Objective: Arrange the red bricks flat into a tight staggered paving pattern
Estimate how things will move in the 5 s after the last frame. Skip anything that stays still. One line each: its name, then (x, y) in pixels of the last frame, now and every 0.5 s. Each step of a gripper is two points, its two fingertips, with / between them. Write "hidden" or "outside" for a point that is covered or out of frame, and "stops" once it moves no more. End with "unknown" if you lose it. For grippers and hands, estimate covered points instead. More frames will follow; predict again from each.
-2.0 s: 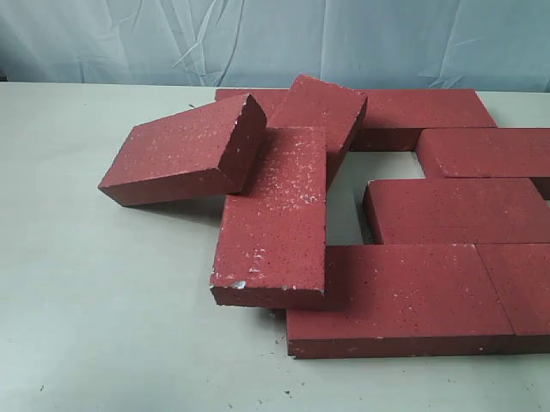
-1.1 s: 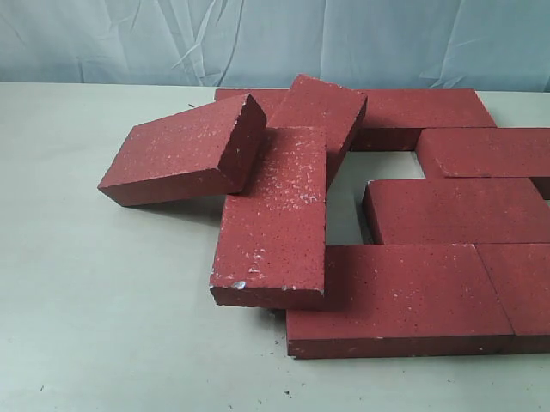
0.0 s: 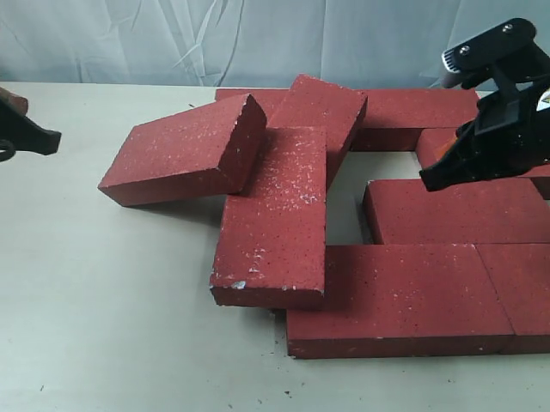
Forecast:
red brick: (185, 150) (185, 150) (185, 150) (185, 150) (185, 150) (185, 150) (185, 149) (157, 135) (89, 122) (85, 162) (86, 186)
robot's left gripper: (24, 107)/(25, 108) (109, 166)/(111, 168) (155, 188)/(165, 216) (153, 179)/(183, 262) (150, 149)/(192, 222) (155, 149)/(195, 218) (163, 144)/(197, 202) (165, 141)/(188, 179) (82, 119)/(99, 161) (98, 152)/(109, 195) (69, 162)/(101, 231)
robot's right gripper: (448, 157)/(448, 157) (419, 161)/(419, 161) (417, 153)/(417, 153) (414, 147)/(414, 147) (413, 137)/(413, 137) (413, 134)/(413, 134) (413, 132)/(413, 132) (413, 129)/(413, 129) stops

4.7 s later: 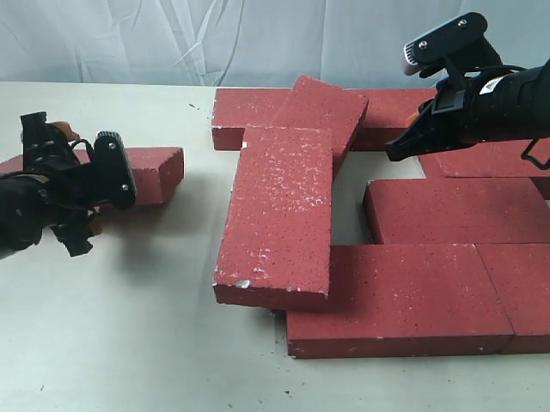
red brick: (84, 179) (87, 191) (89, 202) stops
white-speckled chipped red brick: (278, 212) (278, 212) (278, 212) (278, 212) (278, 212) (281, 212) (291, 211) (301, 212) (311, 213) (226, 181) (114, 142)
robot's left gripper: (79, 143)/(100, 205) (104, 202)/(130, 272) (84, 126)/(146, 150) (147, 94)/(147, 94) (128, 171)/(162, 143) (185, 235)/(220, 211) (236, 279)/(278, 248) (241, 292)/(285, 259) (267, 276)/(300, 256) (238, 187)/(254, 163) (88, 200)/(109, 176)
robot's right gripper: (413, 126)/(413, 126) (413, 126)/(413, 126) (413, 128)/(413, 128) (412, 132)/(412, 132) (412, 132)/(412, 132) (412, 134)/(412, 134) (411, 134)/(411, 134) (411, 134)/(411, 134) (411, 134)/(411, 134) (411, 138)/(411, 138) (413, 131)/(413, 131)

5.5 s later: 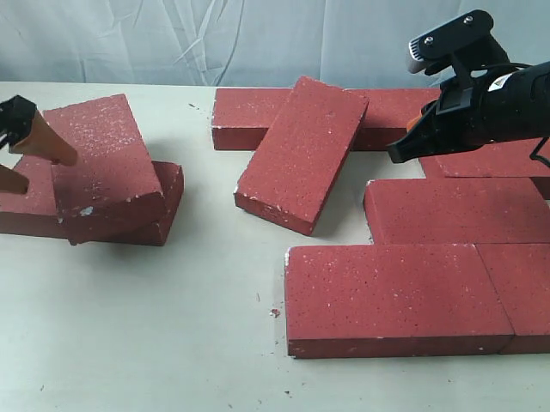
red brick: (302, 154) (302, 154) (302, 154) (302, 154) (302, 154) (300, 154) (294, 153) (287, 151) (283, 154) (281, 162) (280, 169)
robot's left gripper: (32, 188)/(77, 162) outside/(10, 98) (185, 149)/(186, 149) (213, 217)/(213, 218) (220, 248)/(220, 248) (238, 240)/(238, 241) (247, 216)/(247, 216) (199, 174)/(199, 175) (197, 153)/(197, 153) (195, 153)/(195, 153) (190, 156)/(190, 157)
robot's right gripper: (413, 131)/(413, 131) (416, 117)/(416, 117) (409, 76)/(409, 76) (362, 47)/(362, 47) (355, 56)/(355, 56) (356, 88)/(356, 88) (361, 100)/(361, 100) (363, 123)/(363, 123) (370, 169)/(370, 169) (376, 160)/(377, 160) (359, 146)/(359, 146)

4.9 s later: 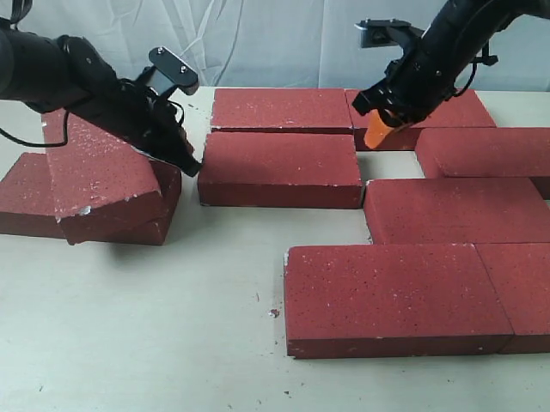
red brick: (85, 199) (74, 197) (58, 193) stops
white-speckled chipped red brick: (105, 168) (89, 154) (70, 136) (74, 135) stops
red brick: (280, 169) (280, 169) (280, 169) (281, 168) (282, 165) (286, 164) (290, 161) (291, 159) (292, 161) (294, 164) (298, 164)
robot's left gripper: (189, 153)/(189, 154) (200, 213)/(200, 213) (219, 203)/(219, 203) (196, 198)/(197, 198) (204, 194)/(204, 194) (214, 195)/(215, 195) (214, 178)/(214, 178) (191, 156)/(192, 156) (196, 163)/(197, 163) (199, 160)/(200, 160) (207, 171)/(207, 171)
robot's right gripper: (370, 146)/(370, 146) (311, 228)/(311, 228) (316, 217)/(316, 217) (317, 221)/(317, 220) (320, 203)/(320, 203) (332, 201)/(332, 201) (331, 197)/(331, 197) (327, 199)/(328, 199) (292, 155)/(292, 155) (310, 132)/(311, 132) (372, 156)/(372, 156)

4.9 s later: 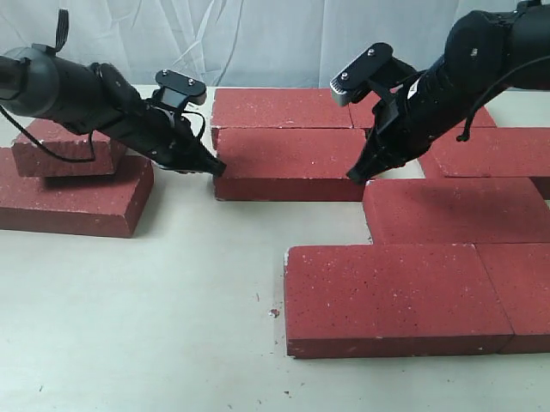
red brick: (294, 164) (312, 164) (320, 164) (323, 164) (328, 164) (336, 164) (344, 164) (357, 164) stops
robot's left gripper: (204, 167)/(204, 167) (230, 179)/(230, 180) (243, 181)/(243, 181) (238, 181)/(238, 181) (228, 170)/(228, 171) (255, 170)/(255, 170) (266, 173)/(266, 173) (270, 175)/(270, 175) (177, 79)/(177, 79) (34, 74)/(34, 74) outside
robot's right gripper: (368, 162)/(368, 162) (417, 146)/(417, 146) (408, 142)/(409, 142) (407, 138)/(407, 137) (404, 135)/(404, 135) (432, 138)/(432, 138) (438, 129)/(438, 129) (437, 127)/(437, 127) (434, 122)/(434, 122) stops

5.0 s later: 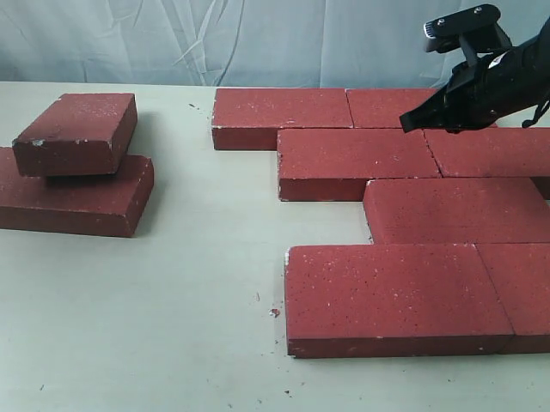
white-speckled chipped red brick: (77, 135) (77, 135) (77, 135) (81, 134) (96, 132) (84, 118) (147, 99) (210, 123) (201, 202) stops
robot's left gripper: outside outside/(30, 113) (15, 180)/(47, 133) (32, 179)/(62, 131) (47, 165)/(60, 145) (46, 150)/(50, 145) (54, 114)/(57, 111) (144, 160)/(147, 160) (110, 191)/(142, 189) (144, 260)/(144, 260) (150, 283)/(150, 283)
robot's right gripper: (430, 121)/(430, 121) (430, 120)/(430, 120) (430, 118)/(430, 118) (430, 117)/(431, 117) (430, 117)/(431, 117) (430, 117)/(431, 117) (431, 116)/(431, 116) (430, 115)/(430, 115) (423, 119)/(423, 119) (310, 91)/(310, 91) (264, 114)/(264, 114)

